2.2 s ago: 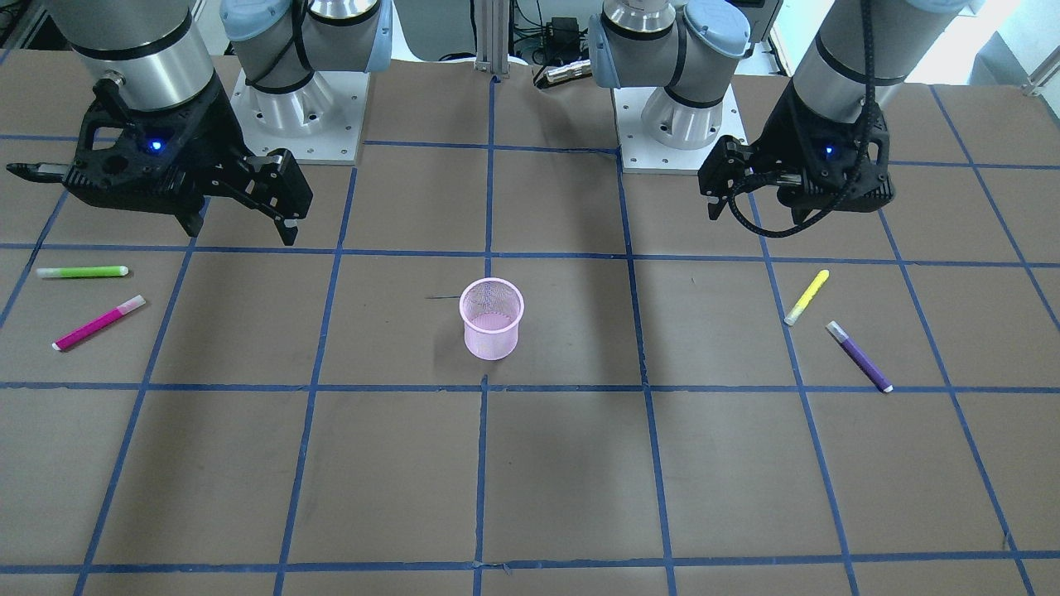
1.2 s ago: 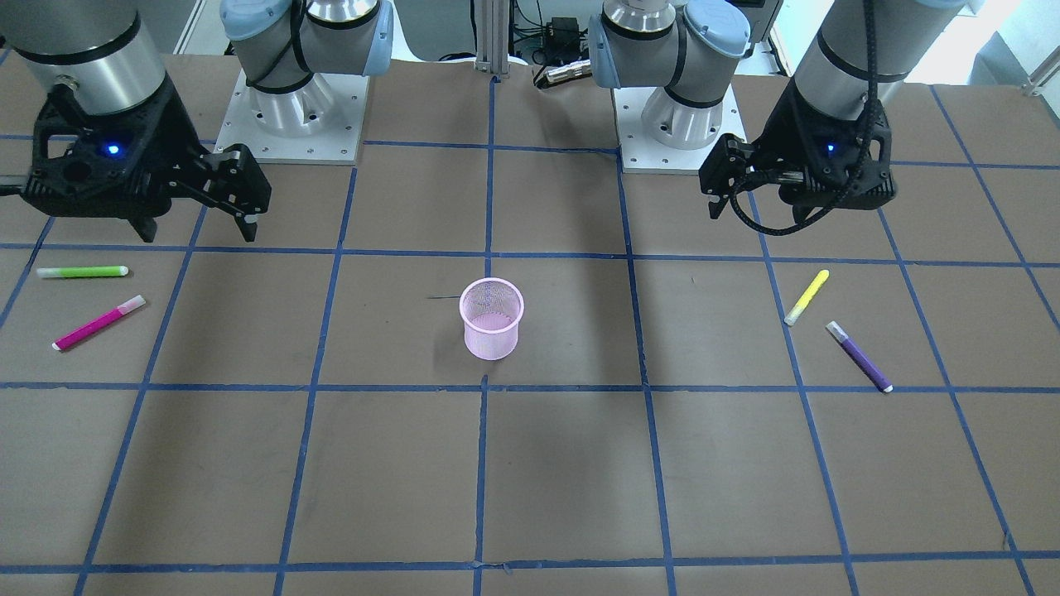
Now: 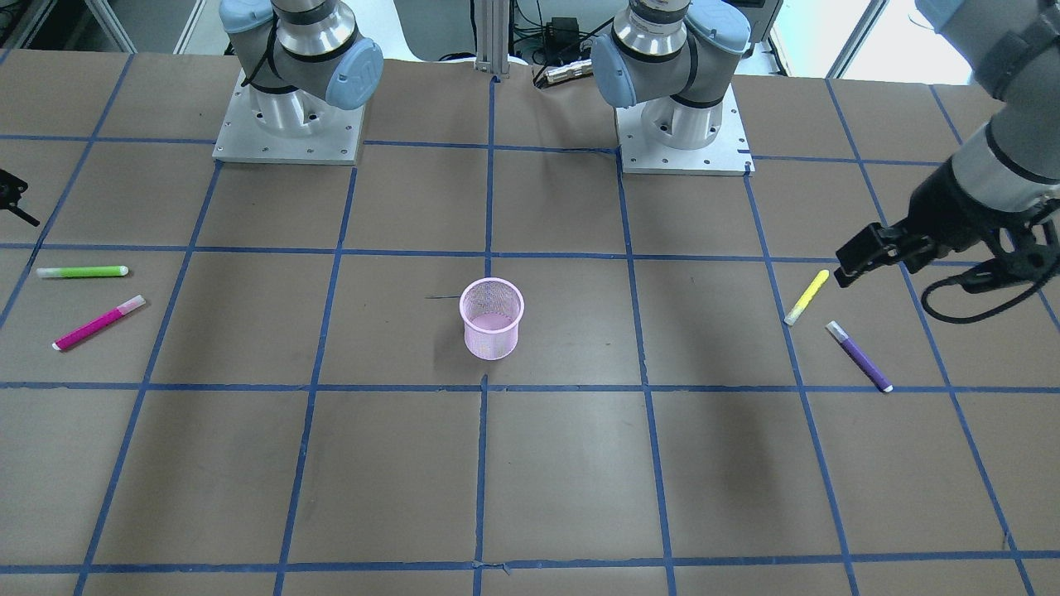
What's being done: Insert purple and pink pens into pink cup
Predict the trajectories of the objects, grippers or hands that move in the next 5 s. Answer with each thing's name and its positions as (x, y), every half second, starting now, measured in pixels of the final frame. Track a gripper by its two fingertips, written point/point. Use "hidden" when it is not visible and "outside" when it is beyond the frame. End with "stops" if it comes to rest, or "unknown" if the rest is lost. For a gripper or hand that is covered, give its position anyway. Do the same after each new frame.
pink pen: (98, 323) (98, 323) (98, 323) (98, 323) (96, 323) (88, 325) (80, 326) (75, 325) (78, 323) (211, 294) (334, 275)
purple pen: (858, 356) (858, 356) (858, 356) (858, 356) (858, 356) (858, 356) (858, 356) (889, 368) (918, 381) (900, 385) (877, 388)
robot's left gripper: (901, 270)/(838, 282) (946, 309)/(896, 331) (935, 343)/(891, 367) (922, 362)/(882, 387) (905, 369)/(869, 393) (892, 375)/(866, 392) (882, 382)/(875, 386) (912, 392)/(904, 396) (946, 409)/(937, 414) (933, 418)/(922, 422) (905, 421)/(894, 425)
robot's right gripper: (30, 226)/outside (51, 256)/(33, 319) (56, 287)/(64, 339) (72, 304)/(85, 348) (82, 311)/(94, 349) (80, 325)/(86, 344) (63, 334)/(65, 342) (22, 348)/(23, 357) (48, 328)/(48, 339) (172, 295)/(172, 306) (325, 265)/(325, 275)

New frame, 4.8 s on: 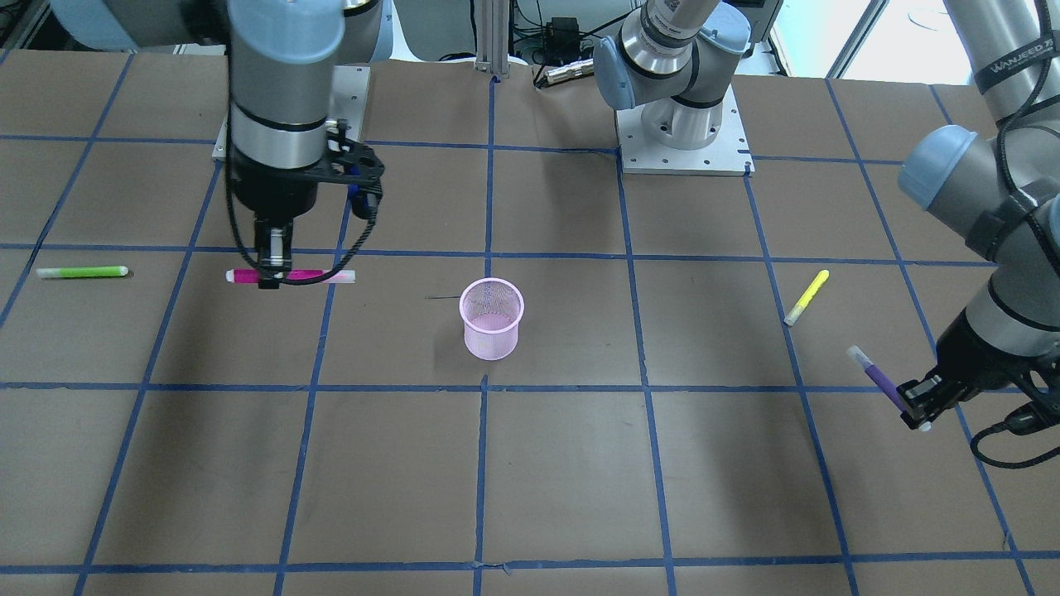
pink pen: (290, 276) (399, 272) (453, 282) (470, 297) (480, 312) stops
purple pen: (889, 387) (859, 389) (841, 390) (826, 396) (811, 403) (773, 397) (709, 378) (608, 348) (512, 319) stops
robot's left gripper: (917, 420)/(907, 424) (888, 421)/(877, 425) (871, 424)/(860, 428) (852, 431)/(841, 435) (842, 437)/(830, 441) (824, 435)/(812, 439) (731, 408)/(719, 413) (593, 370)/(581, 374) (532, 338)/(521, 344) (529, 330)/(518, 336) (533, 324)/(522, 330)
robot's right gripper: (269, 275)/(269, 286) (380, 265)/(379, 274) (437, 276)/(436, 285) (449, 281)/(450, 290) (457, 284)/(458, 300) (438, 261)/(434, 312) (315, 236)/(270, 291) (249, 211)/(163, 248) (266, 187)/(172, 194) (297, 177)/(212, 175) (291, 185)/(205, 180)

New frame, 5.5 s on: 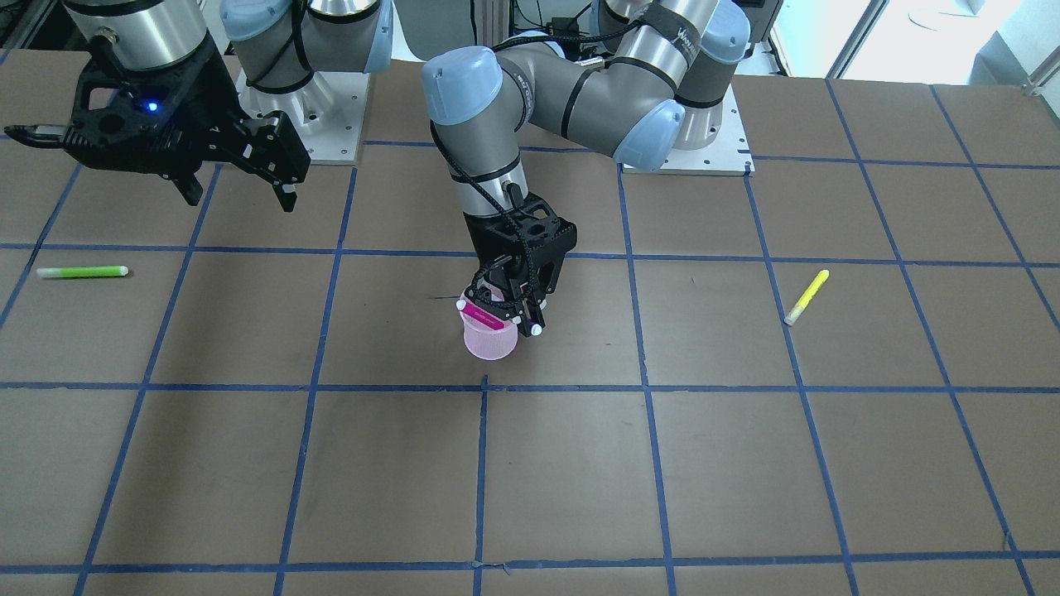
purple pen: (515, 311) (506, 310) (499, 311) (492, 312) stops
robot's left gripper: (536, 327)/(526, 333) (527, 325)/(517, 331) (517, 325)/(508, 332) (519, 316)/(491, 333) (546, 306)/(486, 336) (623, 315)/(556, 339) (722, 284)/(651, 304) (780, 268)/(708, 280) (769, 242)/(699, 248) (775, 227)/(704, 234) (777, 228)/(705, 234)

